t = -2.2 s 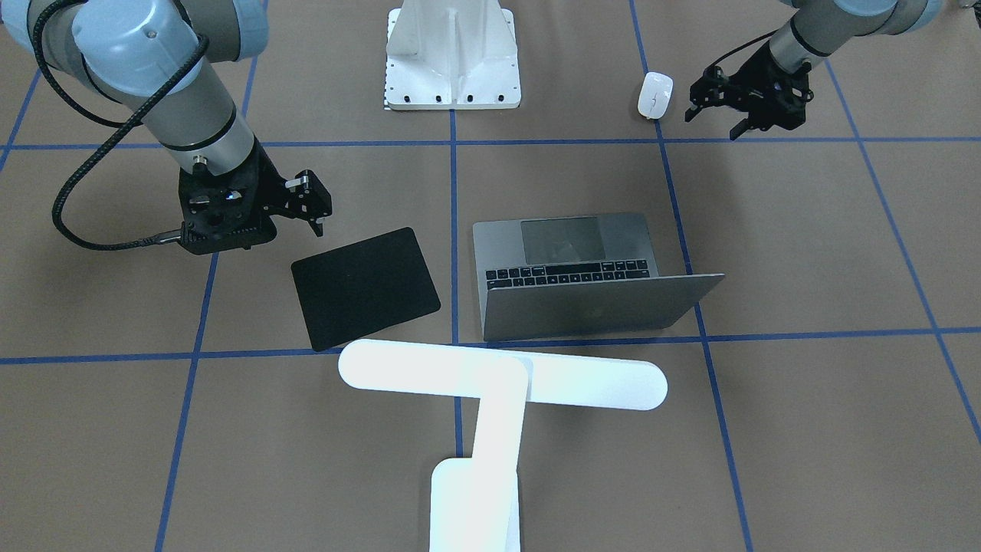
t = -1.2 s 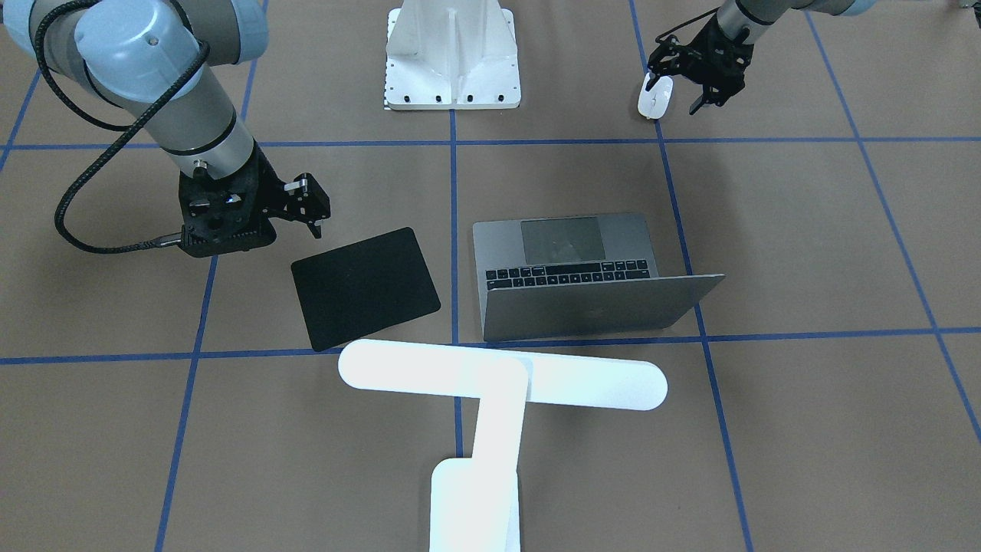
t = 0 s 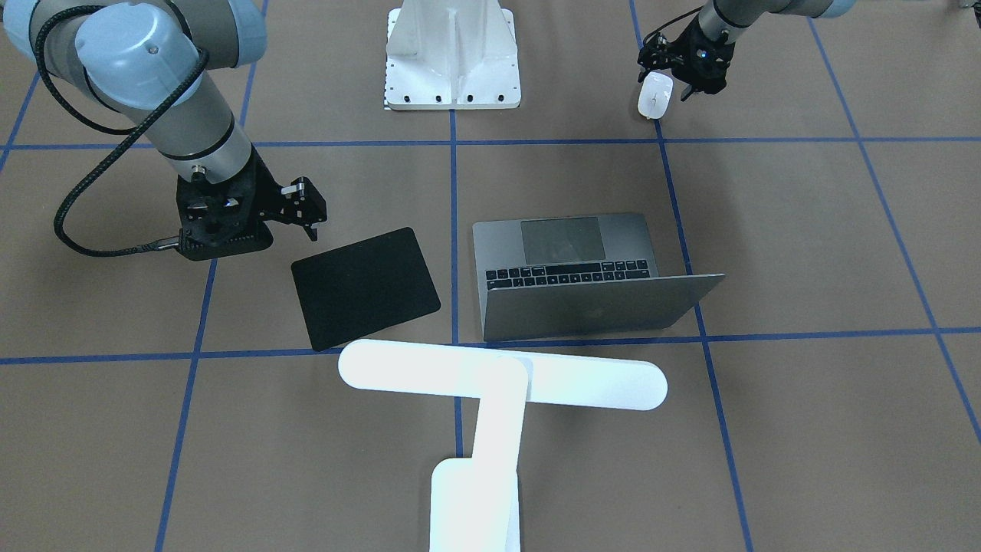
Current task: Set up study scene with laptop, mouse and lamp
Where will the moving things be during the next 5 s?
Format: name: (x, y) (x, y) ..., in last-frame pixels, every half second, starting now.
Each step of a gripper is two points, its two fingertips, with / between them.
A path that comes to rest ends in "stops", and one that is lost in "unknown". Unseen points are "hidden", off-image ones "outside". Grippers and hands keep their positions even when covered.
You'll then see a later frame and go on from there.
robot's left gripper: (681, 98)/(642, 80) (677, 99)/(640, 82) (673, 98)/(641, 84) (670, 96)/(638, 82) (665, 92)/(633, 79) (658, 95)/(629, 82) stops

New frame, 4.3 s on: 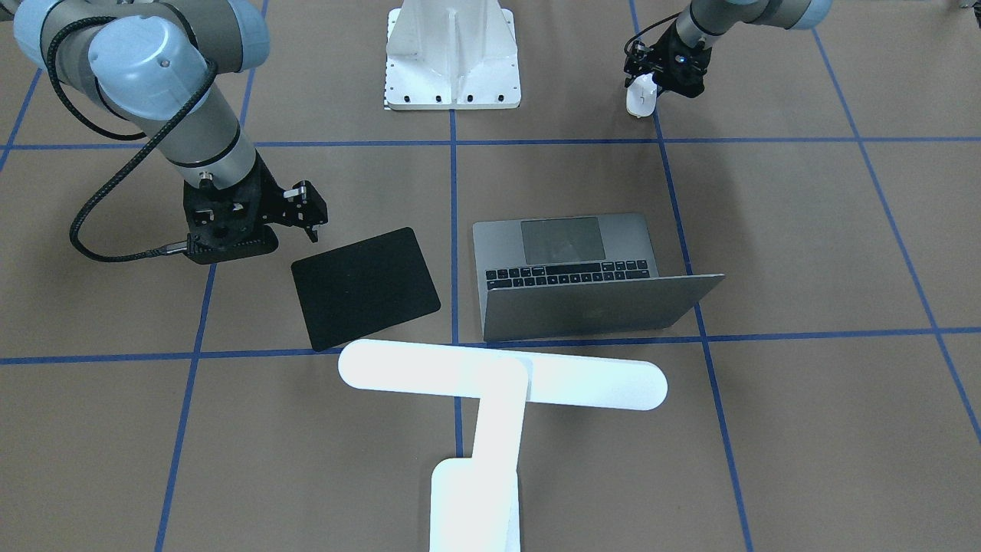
white computer mouse: (642, 94) (640, 89) (637, 85) (624, 90) (602, 104) (580, 118) (555, 138) (529, 158) (500, 180) (465, 205) (431, 230)
robot's left gripper: (653, 95)/(628, 85) (653, 95)/(628, 85) (650, 91)/(626, 80) (639, 79)/(614, 67) (623, 90)/(599, 76) (587, 118)/(562, 104) (554, 131)/(526, 117) (536, 157)/(506, 144) (512, 182)/(479, 170) (470, 198)/(436, 187) (440, 220)/(405, 211)

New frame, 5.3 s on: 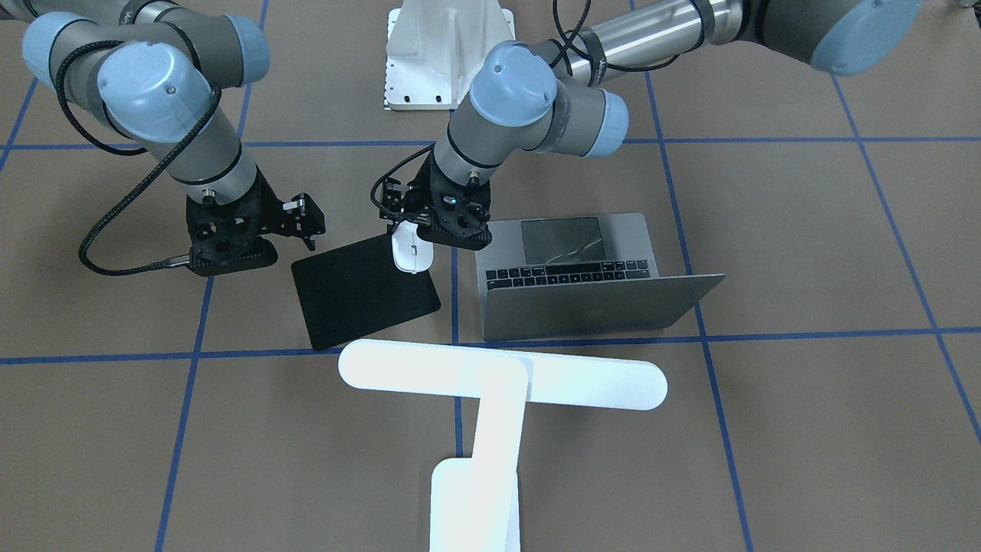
white computer mouse: (412, 244) (408, 261) (405, 276) (409, 280) (412, 284) stops
robot's left gripper: (430, 236)/(394, 229) (424, 255)/(388, 250) (423, 266)/(387, 262) (427, 271)/(392, 268) (428, 270)/(389, 267) (431, 267)/(380, 263) (450, 239)/(397, 229) (511, 204)/(457, 186) (656, 207)/(602, 182) (781, 213)/(725, 191) (938, 250)/(875, 233)
robot's right gripper: (308, 246)/(245, 257) (308, 246)/(245, 257) (308, 246)/(244, 257) (308, 246)/(244, 257) (308, 246)/(244, 257) (307, 247)/(244, 257) (307, 247)/(243, 257) (304, 248)/(240, 260) (289, 254)/(223, 268) (267, 263)/(199, 275) (75, 297)/outside

